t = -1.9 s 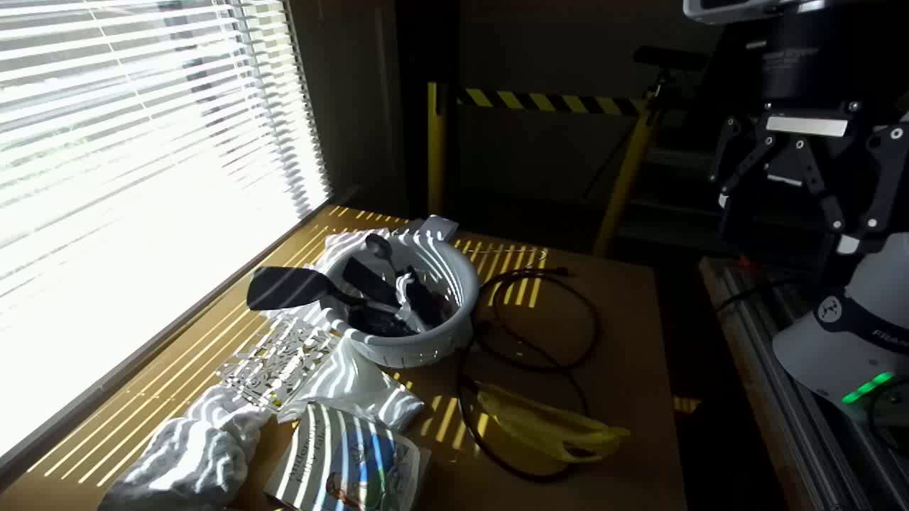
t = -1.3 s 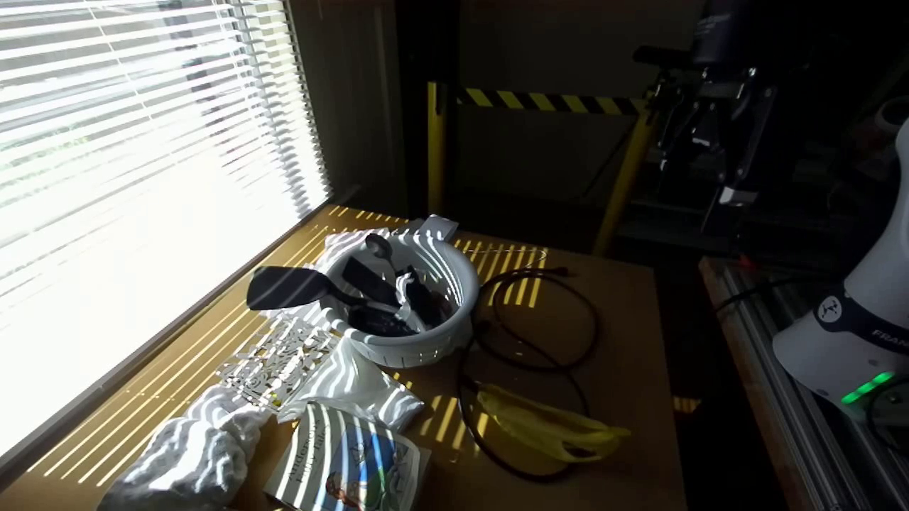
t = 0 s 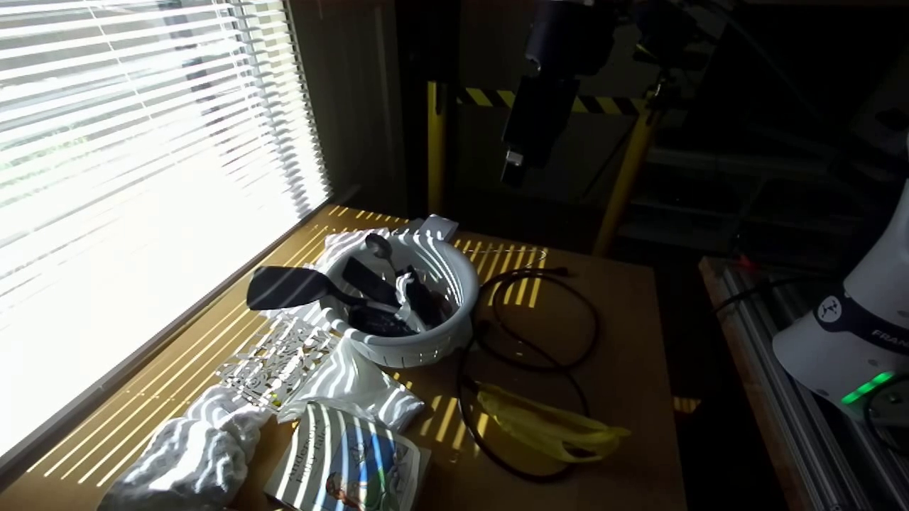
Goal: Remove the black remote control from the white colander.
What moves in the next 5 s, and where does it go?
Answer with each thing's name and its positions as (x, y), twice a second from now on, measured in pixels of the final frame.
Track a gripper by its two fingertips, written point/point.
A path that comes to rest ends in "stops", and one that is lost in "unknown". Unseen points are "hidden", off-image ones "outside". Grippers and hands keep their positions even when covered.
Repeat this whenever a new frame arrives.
black spatula: (311, 291) (311, 291) (311, 291) (311, 291) (311, 291) (311, 291) (311, 291) (309, 297) (310, 302) (312, 307) (318, 319)
gripper: (533, 167)/(509, 184) (468, 201)/(429, 215) (439, 234)/(397, 251) (433, 224)/(396, 247) (422, 208)/(395, 241) (421, 208)/(395, 241) (393, 233)/(372, 271) (363, 247)/(342, 288) (365, 251)/(350, 294) (354, 253)/(346, 292) (357, 262)/(350, 301)

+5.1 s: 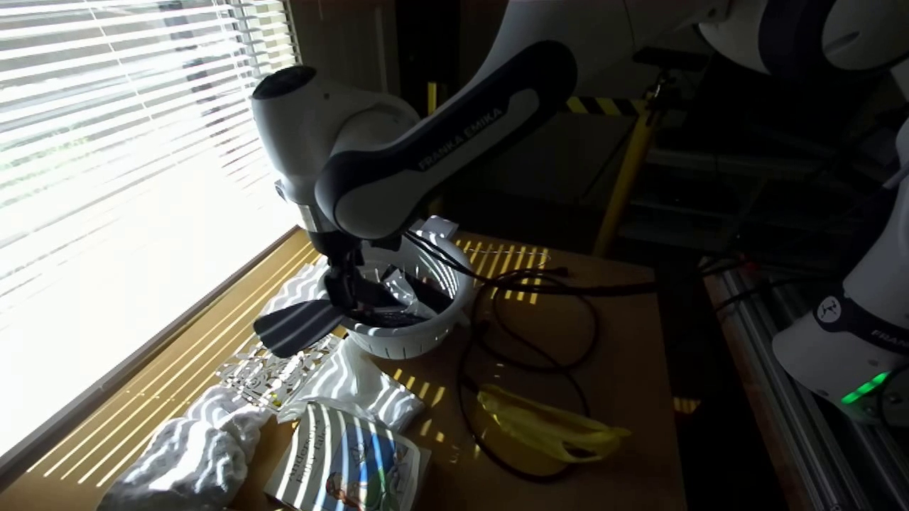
black remote control: (365, 294) (365, 292) (361, 291) (356, 289) (351, 287) (332, 246) (374, 226) (447, 266) (505, 296) (557, 325) (535, 339)
gripper: (359, 264)/(352, 304) (357, 262)/(356, 302) (358, 272)/(360, 300) (356, 277)/(357, 297) (338, 267)/(338, 289) (323, 218)/(318, 242) (366, 185)/(361, 208) (445, 235)/(441, 256) (530, 283)/(527, 301) (573, 273)/(575, 283) (548, 293)/(548, 302)

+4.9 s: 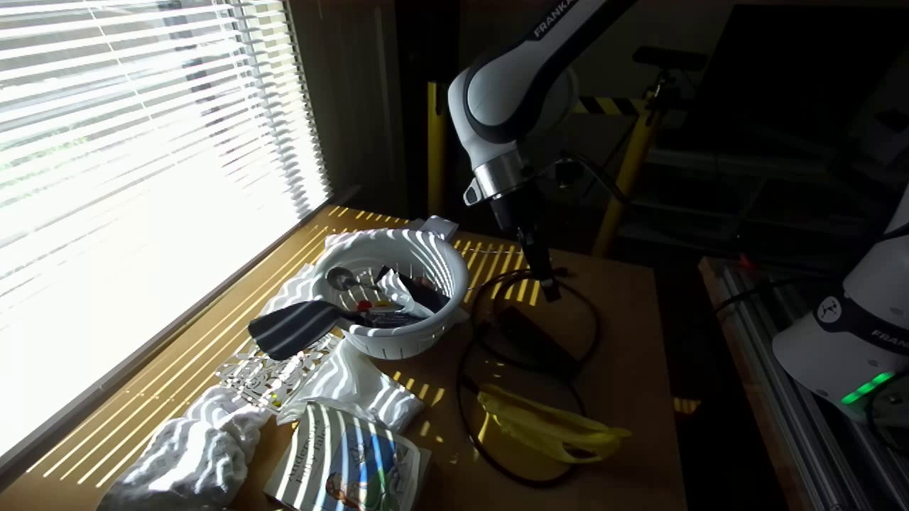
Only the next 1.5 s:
gripper: (554, 289)/(555, 298) (513, 299)/(497, 323) (475, 262)/(448, 288) (447, 207)/(416, 234)

